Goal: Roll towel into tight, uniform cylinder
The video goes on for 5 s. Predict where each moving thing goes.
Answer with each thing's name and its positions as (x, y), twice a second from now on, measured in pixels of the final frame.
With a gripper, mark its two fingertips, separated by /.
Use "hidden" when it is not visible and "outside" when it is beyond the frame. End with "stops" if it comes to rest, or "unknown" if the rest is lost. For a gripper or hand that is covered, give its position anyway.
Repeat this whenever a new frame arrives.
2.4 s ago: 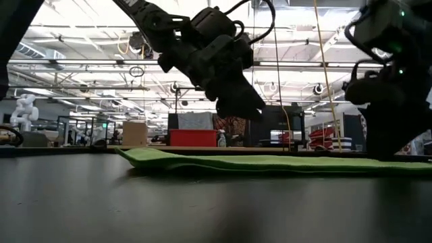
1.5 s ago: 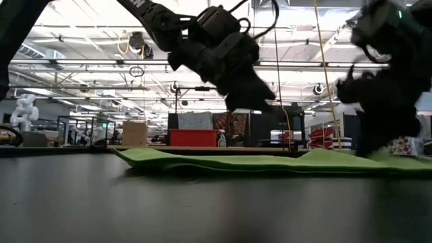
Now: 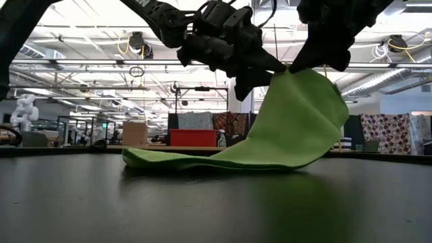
green towel: (271, 132) (269, 129) (258, 110) (248, 105) (246, 103) (249, 99) (253, 56) (261, 103) (272, 122) (283, 138) (288, 165)
left gripper: (286, 69)/(278, 80) (292, 59)/(285, 65) (283, 23)/(281, 27) (268, 7)/(266, 12) (265, 3)/(263, 9) (254, 31)/(256, 29) (244, 9)/(247, 7) (241, 69)/(244, 67) (241, 99)/(246, 95) (234, 117)/(241, 113) (233, 130)/(239, 127)
right gripper: (292, 74)/(289, 69) (296, 68)/(292, 63) (323, 66)/(319, 49) (308, 71)/(304, 54) (297, 66)/(291, 55) (293, 42)/(289, 35) (278, 16)/(275, 12) (291, 71)/(286, 68) (315, 100)/(309, 97) (329, 108)/(322, 105) (324, 123)/(318, 120)

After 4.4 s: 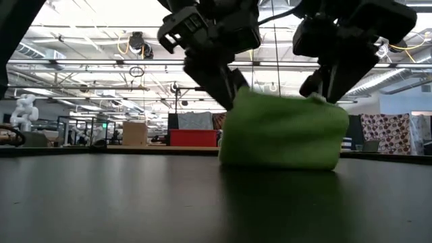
green towel: (282, 132) (288, 165) (288, 165) (288, 165) (291, 166) (291, 164) (308, 162) (315, 166) (320, 170) (325, 173) (324, 173)
left gripper: (234, 115)/(242, 110) (232, 128)/(238, 125) (238, 140)/(244, 138) (244, 153)/(250, 151) (244, 156)/(252, 153) (244, 155)/(251, 153) (245, 155)/(252, 151) (247, 155)/(258, 152) (247, 166)/(262, 162) (248, 184)/(263, 174) (251, 165)/(264, 160)
right gripper: (331, 105)/(324, 102) (321, 118)/(316, 115) (336, 142)/(326, 139) (351, 167)/(337, 163) (357, 173)/(343, 168) (354, 158)/(345, 154) (383, 147)/(374, 143) (394, 149)/(386, 144) (398, 147)/(391, 142) (410, 143)/(403, 138) (425, 166)/(415, 161)

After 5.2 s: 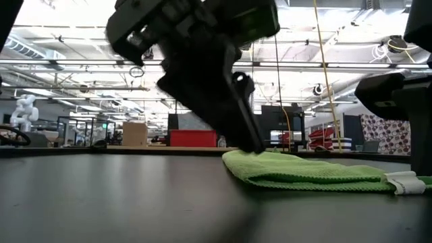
green towel: (323, 173) (324, 173) (326, 174) (331, 175) (336, 175) (334, 175) (331, 170) (333, 164) (344, 170) (343, 168) (335, 160)
left gripper: (251, 153)/(263, 151) (224, 181)/(244, 167) (244, 191)/(257, 172) (244, 196)/(260, 173) (236, 200)/(261, 174) (248, 194)/(257, 173) (252, 185)/(258, 173) (262, 181)/(265, 170) (259, 185)/(259, 174) (263, 178)/(263, 168) (270, 158)/(270, 151)
right gripper: (428, 180)/(416, 175) (428, 180)/(416, 175) (431, 183)/(423, 175) outside outside outside (431, 174)/(424, 164) outside outside (350, 140)/(341, 137) (317, 148)/(308, 144)

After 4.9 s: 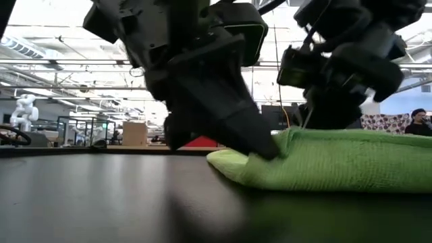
green towel: (337, 161) (324, 159) (267, 155) (263, 157) (257, 159) (257, 159) (256, 159) (254, 159) (253, 159) stops
left gripper: (274, 159)/(274, 151) (252, 155)/(255, 148) (209, 148)/(211, 143) (202, 155)/(204, 150) (193, 163)/(195, 158) (194, 162)/(196, 157) (195, 159)/(195, 155) (197, 153)/(194, 150) (199, 146)/(192, 145) (200, 130)/(196, 128) (201, 109)/(202, 104)
right gripper: (321, 147)/(311, 143) (304, 150)/(296, 146) (294, 152)/(287, 148) (290, 148)/(281, 145) (289, 138)/(279, 136) (304, 128)/(289, 126) (310, 129)/(295, 126) (305, 146)/(295, 139) (299, 164)/(295, 153) (299, 172)/(298, 159) (302, 173)/(302, 160)

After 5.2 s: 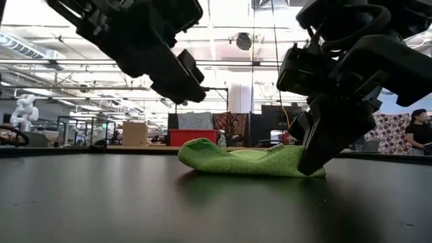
green towel: (251, 161) (251, 162) (252, 163) (251, 163) (250, 160) (249, 157) (244, 157) (240, 158) (237, 159) (245, 160) (248, 158)
left gripper: (201, 101)/(205, 95) (192, 140)/(202, 136) (182, 159)/(197, 157) (173, 173)/(190, 163) (175, 164)/(191, 156) (177, 156)/(192, 149) (174, 154)/(186, 147) (174, 150)/(179, 149) (174, 146)/(172, 151) (173, 142)/(171, 151) (172, 138)/(174, 146)
right gripper: (304, 173)/(303, 160) (302, 173)/(302, 160) (302, 173)/(302, 160) (301, 173)/(301, 160) (307, 148)/(298, 140) (312, 123)/(295, 121) (311, 163)/(295, 152) (298, 176)/(293, 162) (291, 174)/(293, 164) (307, 172)/(305, 161) (312, 167)/(312, 158)

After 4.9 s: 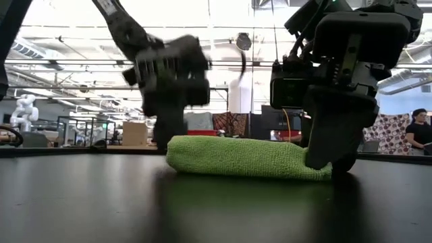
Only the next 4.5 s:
green towel: (248, 158) (247, 159) (247, 159) (249, 161) (251, 162) (255, 162) (259, 162) (256, 164) (255, 165) (264, 165)
left gripper: (172, 138)/(172, 146) (171, 138)/(181, 147) (169, 139)/(189, 149) (175, 147)/(196, 155) (176, 159)/(197, 160) (182, 158)/(200, 159) (191, 156)/(205, 159) (191, 156)/(204, 158) (190, 151)/(203, 155) (190, 161)/(210, 157)
right gripper: (312, 167)/(312, 158) (310, 165)/(311, 157) (308, 162)/(310, 155) (306, 161)/(308, 154) (300, 133)/(303, 128) (297, 115)/(298, 110) (297, 113)/(292, 109) (314, 163)/(298, 153) (307, 176)/(304, 162) (311, 176)/(312, 163)

